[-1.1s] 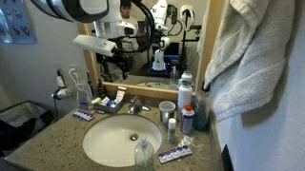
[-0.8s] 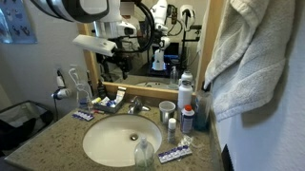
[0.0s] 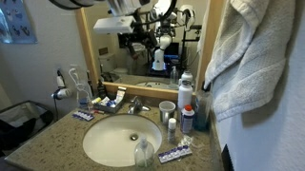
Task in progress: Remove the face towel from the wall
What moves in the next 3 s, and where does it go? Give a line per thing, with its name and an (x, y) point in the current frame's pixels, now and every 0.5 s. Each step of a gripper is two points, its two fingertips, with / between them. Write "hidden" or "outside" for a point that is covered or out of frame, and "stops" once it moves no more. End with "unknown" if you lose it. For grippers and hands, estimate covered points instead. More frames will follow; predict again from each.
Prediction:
light gray face towel: (250, 51) (250, 51) (250, 52) (252, 55) (243, 77) (215, 121) (186, 164)
black robot gripper: (134, 57)/(151, 55) (158, 16)/(174, 17) outside outside outside outside outside

